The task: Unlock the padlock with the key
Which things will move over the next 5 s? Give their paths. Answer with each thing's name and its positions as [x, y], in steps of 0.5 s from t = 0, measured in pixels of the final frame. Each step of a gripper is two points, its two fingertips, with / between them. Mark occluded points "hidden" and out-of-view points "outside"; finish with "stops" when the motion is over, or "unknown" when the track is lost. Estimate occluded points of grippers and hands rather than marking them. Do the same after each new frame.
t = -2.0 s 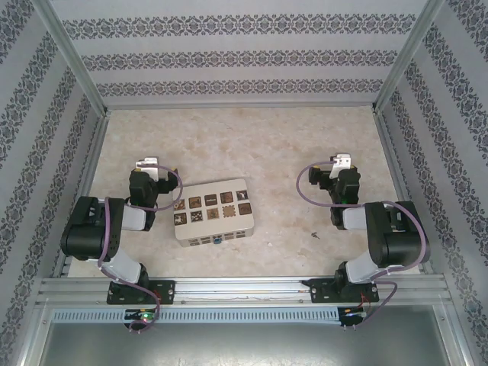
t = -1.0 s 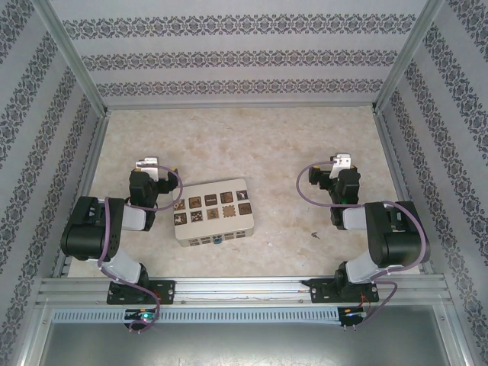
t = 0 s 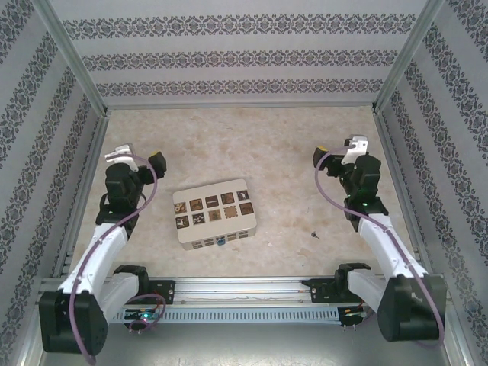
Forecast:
beige tin box with picture squares: [215, 213] [215, 213] [218, 211] [226, 203] [234, 190] [240, 185] [244, 183] stops
small blue padlock: [220, 241] [220, 241] [223, 238] [229, 231] [230, 217] [232, 207] stops
robot's left gripper: [130, 161]/[157, 154] [163, 210]/[180, 195] [178, 221]/[195, 205] [192, 211]/[210, 197] [202, 184]/[222, 172] [211, 171]/[231, 161] [197, 157]/[217, 148] [175, 165]/[198, 159] [168, 164]/[192, 157] stops
robot's right gripper: [321, 147]/[348, 149] [269, 189]/[288, 192] [244, 205]/[261, 207] [245, 202]/[262, 205] [251, 196]/[268, 201] [255, 192]/[274, 198] [281, 194]/[307, 203] [304, 222]/[319, 226] [308, 232]/[316, 235] [311, 232]/[315, 233] [309, 227]/[309, 227]

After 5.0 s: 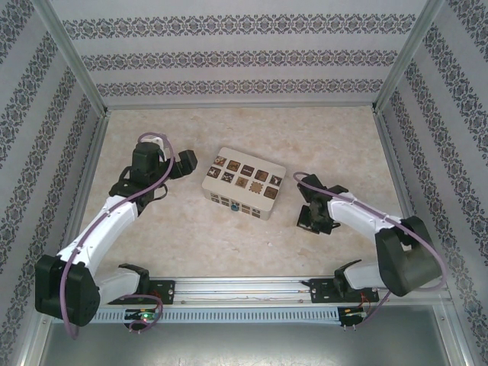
robot's left gripper: [167, 162]/[191, 156] [181, 164]/[199, 153] [219, 154]/[221, 135] [239, 148]/[235, 132] [238, 141]/[236, 135] [237, 139]/[237, 139] [233, 131]/[233, 131] [240, 135]/[240, 135] stops
robot's right gripper: [310, 228]/[310, 228] [284, 189]/[284, 189] [254, 152]/[254, 152] [239, 151]/[239, 151] [237, 150]/[237, 150] [239, 151]/[239, 151] [257, 145]/[261, 148] [246, 152]/[248, 151] [239, 150]/[240, 150] stops

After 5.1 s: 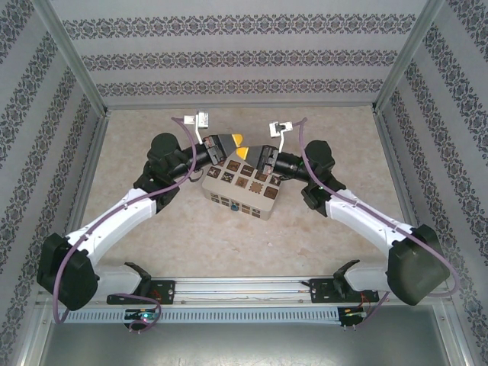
small metal key on ring: [239, 146] [248, 154] [250, 175] [251, 188] stops
robot's left gripper: [240, 136]/[241, 136] [225, 134]/[230, 134] [206, 174]/[217, 175] [208, 199]/[218, 199] [210, 204]/[221, 205] [211, 204]/[222, 205] [217, 206]/[229, 208] [225, 204]/[235, 206] [231, 203]/[241, 205] [234, 203]/[241, 204] [236, 202]/[241, 202]
robot's right gripper: [239, 150]/[239, 150] [248, 157]/[248, 157] [253, 181]/[253, 181] [253, 193]/[253, 193] [253, 198]/[253, 198] [250, 196]/[250, 196] [250, 196]/[250, 196] [250, 196]/[250, 196] [252, 194]/[252, 194] stops

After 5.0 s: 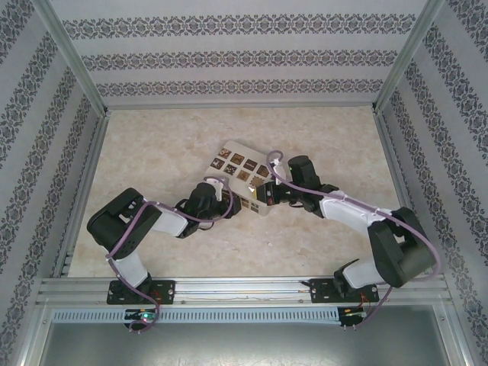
small metal key on ring: [252, 189] [255, 210] [252, 221] [251, 213] [249, 209] [248, 207] [247, 204] stops
robot's right gripper: [254, 193]/[254, 193] [256, 213]/[256, 213] [254, 225]/[254, 225] [252, 216]/[252, 216] [250, 213]/[250, 213] [250, 210]/[250, 210] stops

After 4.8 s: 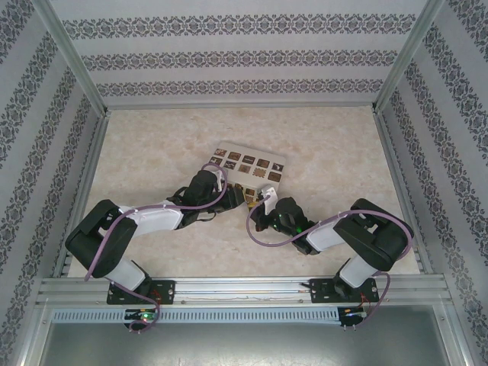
robot's right gripper: [249, 206]/[249, 206] [248, 207]/[248, 207] [249, 206]/[249, 206] [250, 205]/[250, 205] [249, 205]/[249, 205] [249, 204]/[249, 204] [247, 201]/[248, 201] [244, 196]/[245, 196] stops

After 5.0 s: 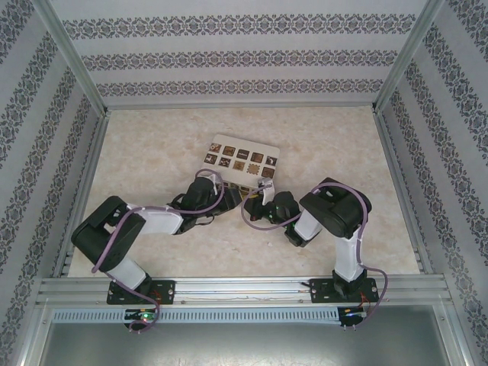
robot's left gripper: [233, 200]/[241, 197] [215, 188]/[224, 184] [211, 195]/[220, 190] [212, 199]/[219, 192] [222, 199]/[227, 191] [230, 199]/[235, 191] [234, 195]/[236, 188] stops
robot's right gripper: [244, 198]/[244, 198] [244, 199]/[244, 199] [241, 198]/[241, 198] [241, 199]/[241, 199] [241, 198]/[241, 198] [240, 198]/[240, 198] [239, 197]/[239, 197] [238, 197]/[238, 197] [239, 196]/[243, 196] [247, 200]/[256, 195] [254, 209]/[261, 194]

